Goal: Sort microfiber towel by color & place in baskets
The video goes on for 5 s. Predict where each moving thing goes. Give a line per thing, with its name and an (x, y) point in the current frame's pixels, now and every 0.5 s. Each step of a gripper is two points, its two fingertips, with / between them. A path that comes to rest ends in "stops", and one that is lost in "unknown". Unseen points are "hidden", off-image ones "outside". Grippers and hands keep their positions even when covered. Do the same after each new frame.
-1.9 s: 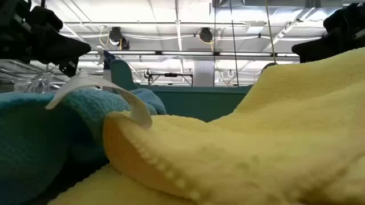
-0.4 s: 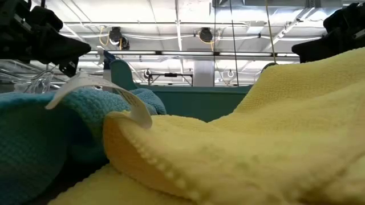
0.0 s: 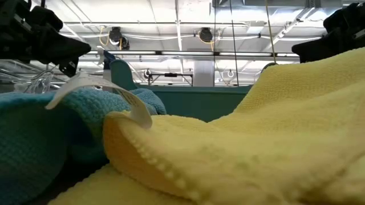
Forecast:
robot's left gripper: (89, 51)/(87, 49) (89, 51)/(87, 49) (89, 49)/(88, 48) (89, 48)/(88, 47) (92, 49)/(90, 48) (94, 51)/(93, 50) (96, 36)/(95, 35) (101, 36)/(101, 34) (103, 38)/(102, 37) (104, 30)/(104, 29) (105, 32)/(104, 31)
robot's right gripper: (292, 49)/(292, 49) (292, 48)/(292, 48) (292, 43)/(292, 43) outside outside (272, 16)/(272, 17) (275, 65)/(278, 65) (275, 107)/(282, 103) (265, 122)/(276, 117) (272, 139)/(279, 134) (273, 135)/(274, 135)

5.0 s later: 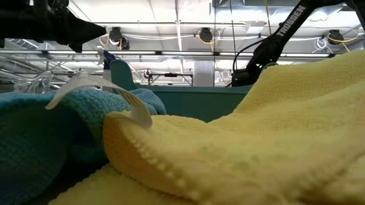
blue microfiber towel: hidden hidden (241, 62) (230, 33) (199, 31) (159, 30) (149, 16) (147, 6) (146, 7) (139, 5) (139, 2)
robot's left gripper: (105, 32)/(104, 31) (105, 32)/(104, 31) (103, 19)/(103, 18) outside outside outside outside outside outside outside outside
robot's right gripper: (273, 135)/(274, 135) (263, 108)/(264, 108) (245, 60)/(245, 60) (233, 12)/(233, 12) (195, 6)/(195, 6) outside outside outside outside outside outside

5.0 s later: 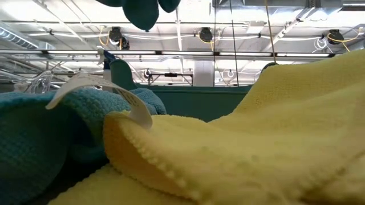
blue microfiber towel: (139, 2) (143, 3) (140, 2) (134, 2) (130, 2) (125, 3) (121, 3) (160, 11) (203, 35) (223, 73) (226, 89)
robot's right gripper: outside outside outside outside outside outside outside outside (202, 35)/(203, 35) (213, 71)/(214, 71) (217, 94)/(217, 95)

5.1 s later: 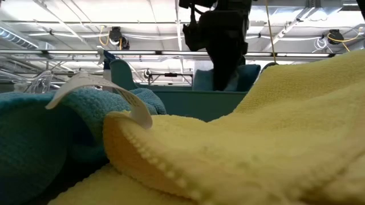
blue microfiber towel: (226, 90) (230, 94) (229, 96) (216, 98) hidden hidden hidden hidden hidden hidden hidden
blue microfiber towel: (64, 136) (64, 136) (64, 136) (64, 136) (64, 136) (64, 136) (64, 136) (63, 138) (65, 123) (100, 66) (101, 50)
robot's right gripper: (217, 94)/(218, 95) (224, 95)/(228, 98) (225, 88)/(229, 90) (209, 53)/(214, 58) outside outside/(153, 0) (77, 61)/(111, 67) (115, 130)/(133, 120) (106, 110)/(108, 110) outside outside

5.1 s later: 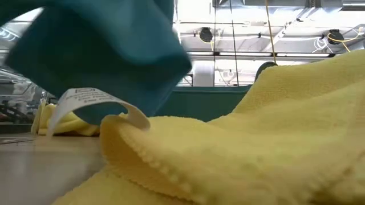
blue microfiber towel: (99, 49) (98, 39) (93, 26) (88, 12) (83, 4) (71, 3) (54, 3) (45, 2) (35, 1) hidden hidden
robot's right gripper: outside outside outside outside (201, 9)/(205, 3) outside outside outside outside outside outside

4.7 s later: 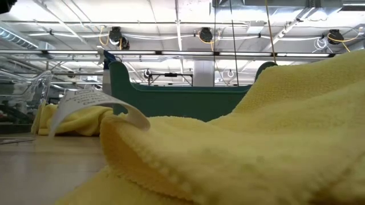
blue microfiber towel: hidden hidden hidden hidden hidden (106, 0) (147, 8) (176, 58) (172, 82) (172, 88) (175, 92)
robot's right gripper: outside outside outside outside outside outside outside (187, 37)/(187, 37) (172, 62)/(173, 61) (171, 86)/(176, 83) (202, 65)/(209, 61)

